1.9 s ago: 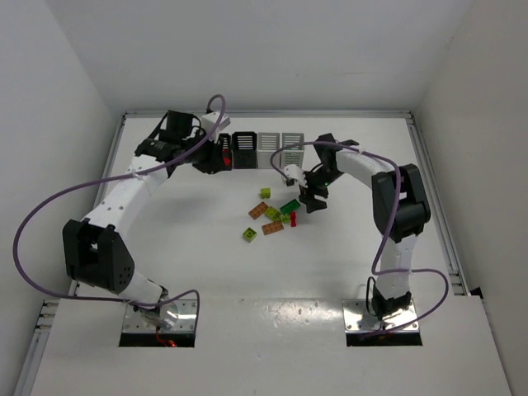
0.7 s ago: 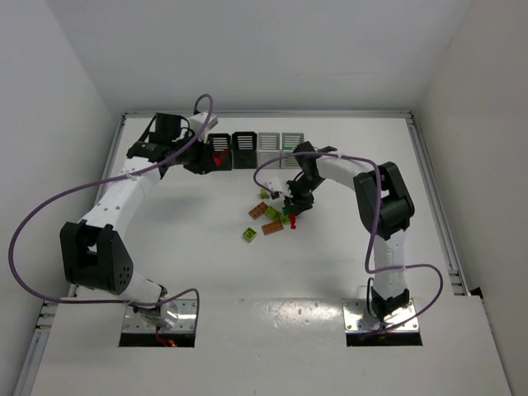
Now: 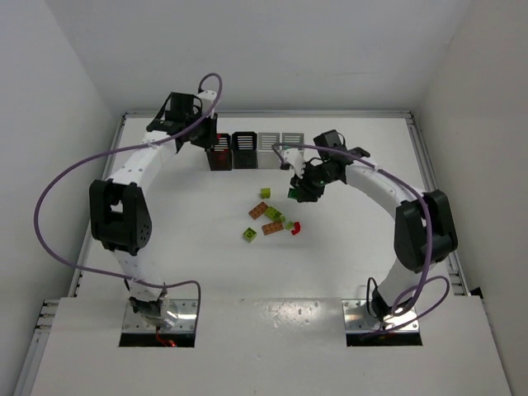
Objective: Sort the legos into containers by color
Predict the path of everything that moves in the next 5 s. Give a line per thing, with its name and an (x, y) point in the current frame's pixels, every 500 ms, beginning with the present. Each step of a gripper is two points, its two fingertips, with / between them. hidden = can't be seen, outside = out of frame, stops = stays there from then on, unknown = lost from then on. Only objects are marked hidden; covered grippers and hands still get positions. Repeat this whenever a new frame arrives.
dark green lego brick: (295, 194) (300, 177) (293, 139) hidden hidden (291, 148) stops
red lego brick: (217, 137) hidden (216, 149) hidden hidden (216, 149) stops
robot's left gripper: (214, 140)/(218, 141) (216, 138)/(221, 139) (207, 133)/(218, 137) (196, 139)/(213, 146) (218, 164)/(232, 176) (276, 207)/(282, 221) (295, 215)/(300, 227) (297, 218)/(303, 231) (298, 224)/(303, 235) (300, 228)/(303, 236) (303, 232)/(305, 237)
robot's right gripper: (299, 199)/(301, 191) (303, 184)/(308, 178) (296, 147)/(302, 141) (289, 144)/(295, 139) (285, 145)/(300, 135) (322, 148)/(340, 141) (349, 160)/(368, 160) stops

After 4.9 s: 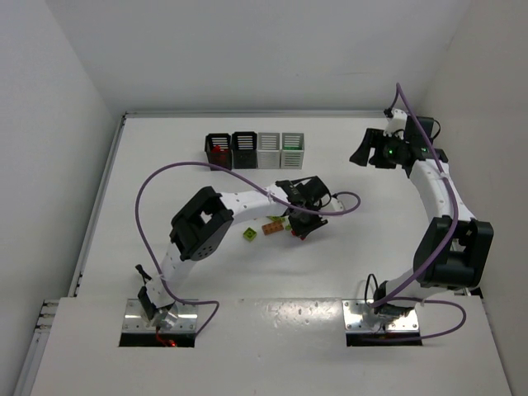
curved red lego piece: (297, 231) (294, 228) hidden hidden hidden (216, 148) hidden hidden (216, 148) stops
robot's left gripper: (303, 232)/(305, 237) (302, 230)/(304, 235) (278, 183)/(281, 188) (233, 124)/(237, 127) (217, 131)/(222, 133) (216, 140)/(222, 142) (218, 145)/(228, 150) (213, 145)/(224, 150) (204, 145)/(216, 151) (203, 147)/(215, 152) (202, 149)/(214, 155)
robot's right gripper: (352, 159)/(369, 160) (351, 159)/(368, 160) (349, 158)/(366, 160) (348, 160)/(364, 162) (346, 161)/(362, 163) (343, 164)/(359, 166) (338, 173)/(351, 172) (308, 223)/(315, 216) (297, 228)/(305, 220) (290, 228)/(298, 220) (288, 225)/(296, 218)

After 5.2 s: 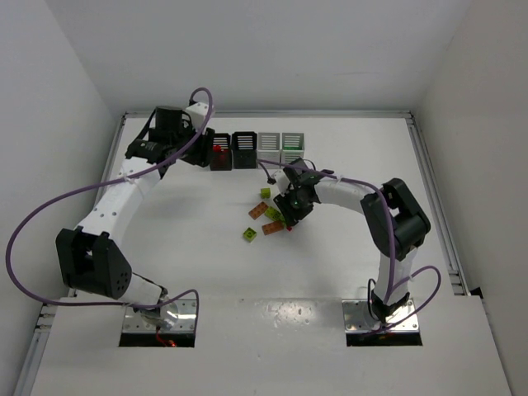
tiny red lego piece: (289, 229) (294, 238) (294, 238) hidden hidden hidden hidden hidden hidden (350, 196) (349, 197)
robot's left gripper: (202, 151)/(214, 156) (202, 151)/(214, 156) (202, 151)/(214, 156) (202, 151)/(214, 156) (202, 151)/(214, 156) (202, 151)/(213, 156) (200, 151)/(212, 156) (210, 164)/(221, 170) (259, 195)/(266, 205) (289, 209)/(293, 218) (293, 212)/(298, 220)
robot's right gripper: (288, 225)/(295, 219) (292, 234)/(300, 227) (290, 237)/(296, 231) (293, 240)/(299, 234) (291, 241)/(297, 234) (290, 240)/(295, 233) (290, 238)/(292, 236) (300, 229)/(301, 227) (341, 197)/(343, 197) (349, 194)/(351, 193) (348, 194)/(350, 194)

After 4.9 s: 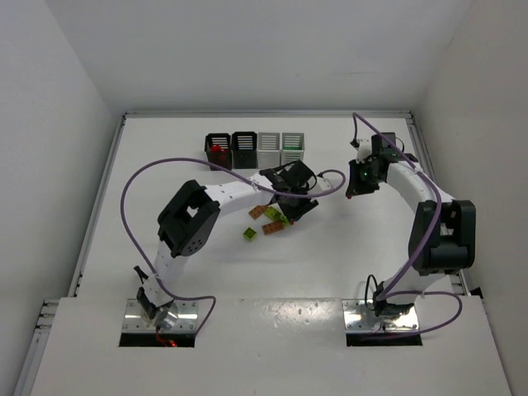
tiny red lego piece: (349, 197) (349, 197) (349, 197) (348, 197) (346, 195) (338, 181) hidden hidden hidden hidden hidden
robot's left gripper: (293, 211)/(298, 220) (292, 214)/(297, 222) (292, 219)/(297, 228) (293, 222)/(295, 226) (292, 221)/(293, 224) (249, 139)/(252, 141) (221, 141)/(224, 142) (219, 141)/(222, 141) (215, 143)/(220, 144) (206, 136)/(216, 138) (198, 134)/(207, 135)
robot's right gripper: (348, 194)/(350, 194) (348, 194)/(350, 194) (347, 194)/(349, 194) (347, 194)/(349, 194) (344, 194)/(347, 194) (326, 162)/(328, 161) (284, 131)/(286, 130) (267, 111)/(268, 110) (251, 108)/(252, 107) (245, 108)/(246, 107) (238, 112)/(239, 111)

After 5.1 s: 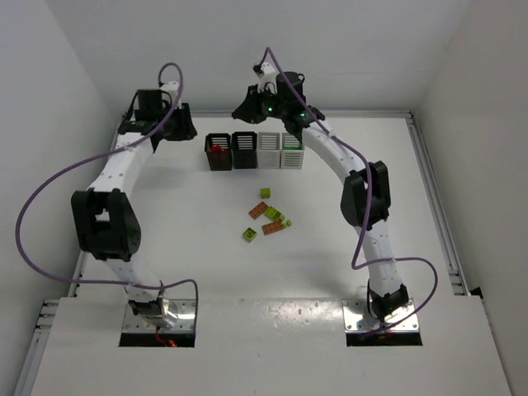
long lime lego brick: (273, 214) (273, 214) (273, 214) (273, 214) (273, 214) (273, 214) (273, 214) (273, 214) (271, 214) (269, 209) (261, 165)
robot's left gripper: (187, 132)/(196, 132) (136, 130)/(150, 128) (146, 147)/(158, 144) (147, 147)/(160, 144) (148, 147)/(161, 144) (190, 161)/(202, 166) (194, 171)/(208, 178) (190, 170)/(206, 178) stops
robot's right gripper: (233, 114)/(235, 114) (216, 138)/(218, 137) (213, 137)/(218, 134) (214, 136)/(215, 136) (213, 137)/(216, 135) (241, 159)/(253, 149) (273, 206)/(284, 195) (274, 213)/(286, 201) (271, 221)/(282, 209) (272, 216)/(277, 211) (260, 159)/(266, 154)

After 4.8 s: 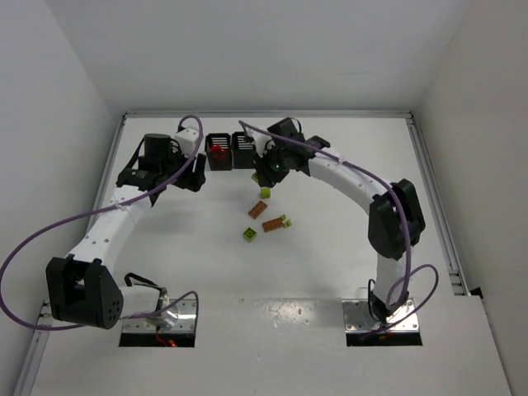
long lime lego brick: (259, 178) (266, 139) (266, 139) hidden hidden hidden hidden hidden hidden hidden hidden
square lime lego brick: (249, 235) (249, 235) (249, 235) (249, 235) hidden hidden hidden hidden hidden (275, 139) hidden
robot's left gripper: (189, 172)/(206, 180) (188, 174)/(205, 182) (199, 184)/(215, 193) (221, 204)/(233, 218) (241, 226)/(250, 243) (248, 227)/(259, 244) (249, 234)/(254, 240) (242, 178)/(249, 183) (263, 151)/(269, 155) (268, 131)/(277, 135) (262, 129)/(275, 135)
robot's right gripper: (262, 183)/(268, 178) (268, 144)/(275, 140) (269, 144)/(275, 140) (266, 144)/(278, 137) (296, 148)/(315, 141) (303, 157)/(322, 151) (306, 162)/(325, 156) (312, 188)/(331, 182) (313, 212)/(330, 203) (314, 223)/(329, 213) (308, 210)/(322, 199)

